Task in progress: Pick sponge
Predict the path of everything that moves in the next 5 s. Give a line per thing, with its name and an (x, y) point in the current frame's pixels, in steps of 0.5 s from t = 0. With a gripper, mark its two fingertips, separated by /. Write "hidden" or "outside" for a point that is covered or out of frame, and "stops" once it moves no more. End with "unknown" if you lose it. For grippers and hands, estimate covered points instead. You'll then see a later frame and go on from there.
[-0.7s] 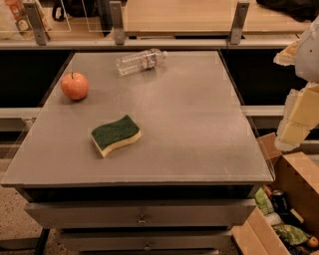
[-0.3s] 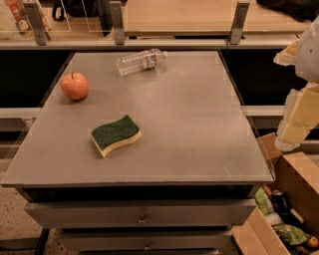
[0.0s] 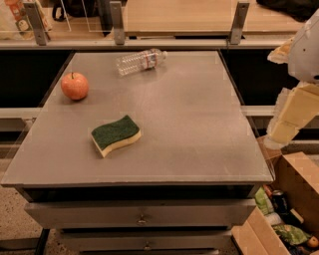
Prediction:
green and yellow sponge: (116, 136) (116, 136) (116, 136) (116, 136) (116, 136) (116, 136) (116, 136) (116, 136) (116, 136) (117, 132) (118, 124)
robot gripper: (271, 145)/(270, 58) (204, 134)/(205, 46) (163, 130)/(163, 44) (136, 130)/(132, 48) (124, 138)/(117, 62) (120, 149)/(108, 81) (117, 153)/(102, 91) (116, 154)/(100, 103) (115, 152)/(104, 119) (117, 145)/(110, 123) (119, 136)/(112, 115)

